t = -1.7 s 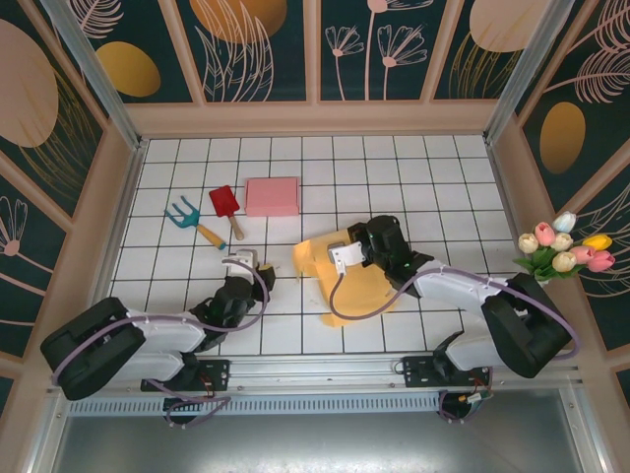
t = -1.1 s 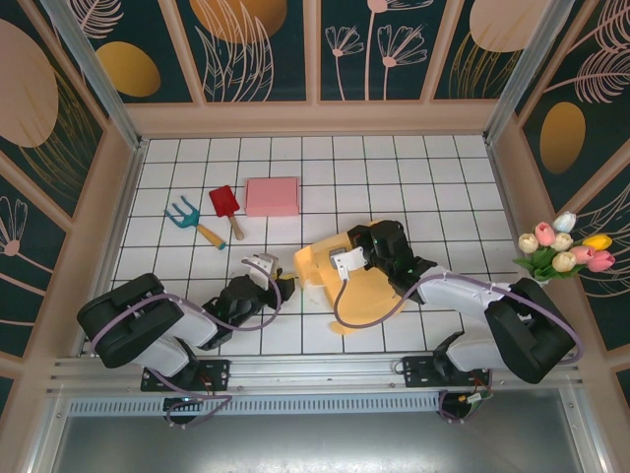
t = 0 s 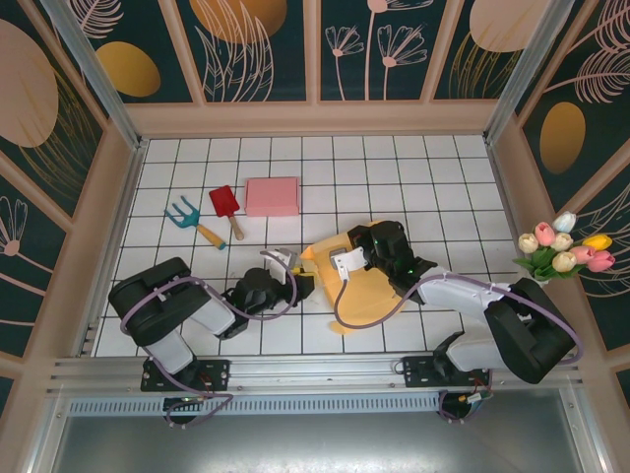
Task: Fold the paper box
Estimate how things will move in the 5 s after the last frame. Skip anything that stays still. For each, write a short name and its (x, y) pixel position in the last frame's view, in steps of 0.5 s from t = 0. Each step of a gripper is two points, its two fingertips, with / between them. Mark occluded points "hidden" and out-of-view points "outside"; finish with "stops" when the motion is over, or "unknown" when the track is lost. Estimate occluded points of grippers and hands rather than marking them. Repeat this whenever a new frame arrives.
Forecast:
orange paper box: (354, 276) (354, 275) (354, 274) (352, 273) (340, 272) (329, 270) (322, 274) (318, 280) (317, 277) (315, 274) (314, 272)
robot's left gripper: (306, 270)/(315, 275) (315, 269)/(324, 274) (316, 266)/(326, 270) (310, 260)/(323, 263) (305, 251)/(310, 252) (296, 248)/(298, 248) (288, 245)/(289, 245) (291, 253)/(292, 254) (289, 250)/(294, 251) (293, 246)/(293, 246) (286, 244)/(293, 245)
robot's right gripper: (350, 233)/(350, 232) (350, 233)/(350, 232) (349, 234)/(349, 233) (349, 235)/(348, 234) (349, 236)/(348, 235) (339, 236)/(339, 235) (334, 251)/(334, 240) (338, 232)/(349, 223) (342, 242)/(354, 237) stops

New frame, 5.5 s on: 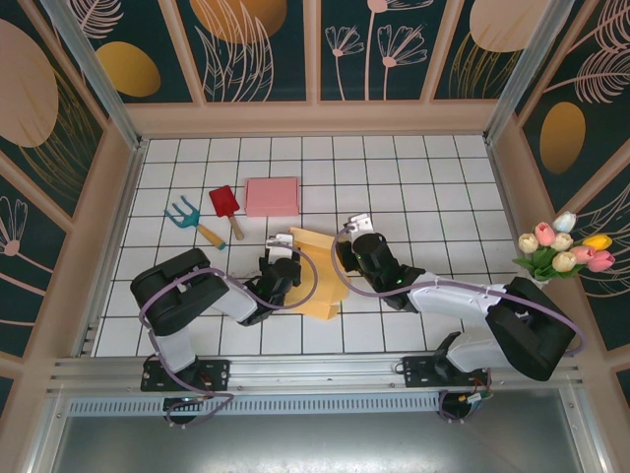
robot's right gripper: (341, 240)/(353, 236) (340, 240)/(352, 236) (342, 239)/(354, 236) (337, 236)/(352, 235) (337, 237)/(353, 239) (331, 245)/(343, 246) (337, 245)/(350, 246) (347, 262)/(361, 262) (356, 262)/(370, 263) (355, 257)/(369, 258) (348, 254)/(361, 254)

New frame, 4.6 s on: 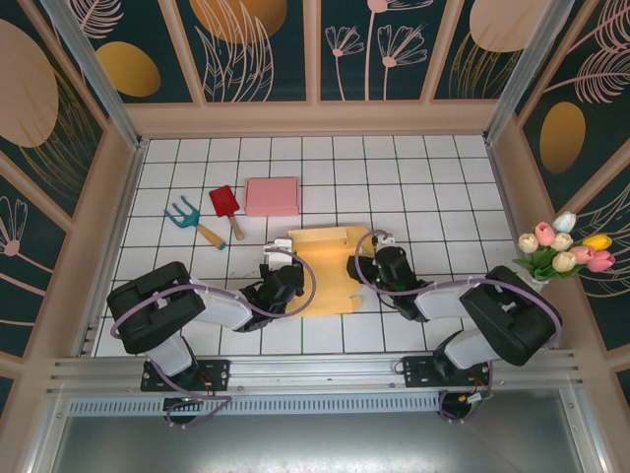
robot's right gripper: (352, 258)/(365, 259) (349, 250)/(362, 249) (334, 258)/(346, 256) (329, 263)/(343, 259) (345, 251)/(362, 244) (380, 236)/(389, 213) (379, 260)/(382, 240) (366, 260)/(367, 239) (360, 261)/(363, 242) (352, 263)/(354, 249) (341, 255)/(348, 243)

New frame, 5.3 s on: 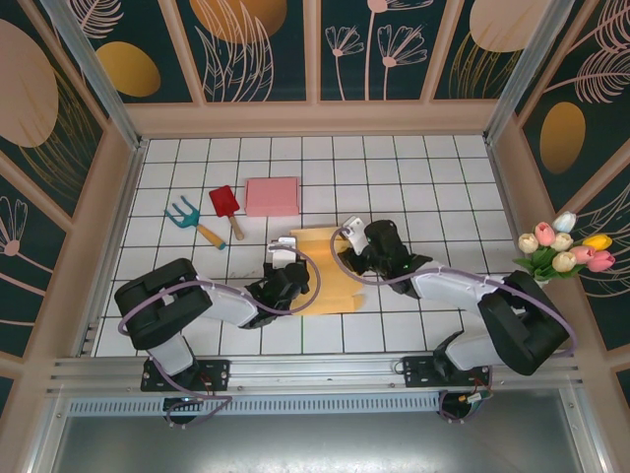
orange paper box: (325, 270) (327, 267) (330, 262) (330, 263) (331, 264) (331, 265) (332, 264) (333, 263) (333, 260) (333, 256) (320, 275)
robot's left gripper: (292, 250)/(293, 250) (291, 250)/(292, 250) (294, 250)/(295, 250) (294, 250)/(295, 250) (295, 250)/(296, 250) (295, 250)/(296, 250) (298, 249)/(299, 249) (298, 248)/(299, 248) (298, 248)/(298, 248) (302, 229)/(302, 229) (314, 251)/(315, 251)
robot's right gripper: (342, 250)/(351, 242) (342, 240)/(349, 237) (344, 235)/(354, 233) (352, 238)/(353, 238) (351, 243)/(358, 241) (348, 230)/(354, 228) (352, 232)/(361, 230) (353, 238)/(360, 237) (353, 239)/(364, 236) (390, 223)/(409, 223) (400, 244)/(420, 243)

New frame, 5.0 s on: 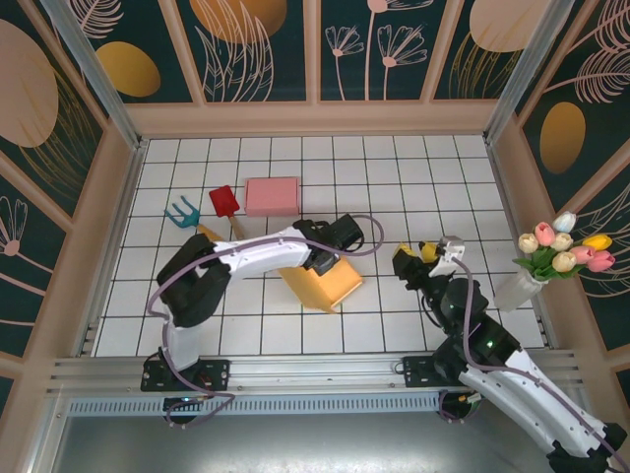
orange paper box: (320, 275) (327, 271) (327, 269) (327, 267) (326, 264) (320, 251) (315, 240) (316, 247) (318, 251) (319, 253) (318, 257)
robot's left gripper: (315, 250)/(315, 250) (316, 247)/(316, 248) (315, 235)/(319, 245) (323, 194)/(338, 208) (274, 239)/(295, 233) (287, 244)/(288, 243) (305, 208)/(306, 208) (318, 218)/(318, 218) (323, 224)/(323, 225) (326, 227)/(326, 228) (327, 232)/(327, 233)
robot's right gripper: (400, 244)/(420, 243) (398, 247)/(416, 244) (395, 249)/(413, 246) (396, 248)/(414, 246) (394, 249)/(412, 247) (392, 249)/(410, 247) (378, 251)/(398, 244) (374, 228)/(391, 211) (357, 221)/(362, 203) (339, 233)/(340, 215) (338, 232)/(338, 231)

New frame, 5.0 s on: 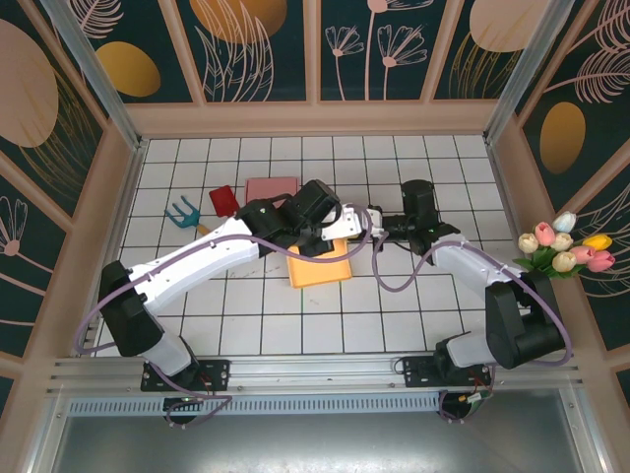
orange paper box: (318, 257) (322, 250) (323, 249) (322, 252) (321, 255) (321, 256) (322, 258) (323, 259) (321, 270) stops
robot's left gripper: (327, 232)/(327, 233) (245, 176)/(272, 181) (256, 214)/(265, 206) (284, 218)/(291, 209) (287, 228)/(298, 216) (284, 229)/(298, 215) (291, 235)/(304, 220) (293, 250)/(304, 240) (285, 263)/(296, 253) (284, 265)/(295, 256) (279, 270)/(289, 261)
robot's right gripper: (338, 232)/(338, 231) (350, 232)/(350, 231) (350, 232)/(350, 232) (349, 233)/(349, 232) (345, 239)/(345, 238) (346, 233)/(346, 232) (345, 236)/(345, 235) (347, 247)/(347, 241) (358, 264)/(358, 244) (353, 237)/(361, 217) (336, 250)/(349, 244)

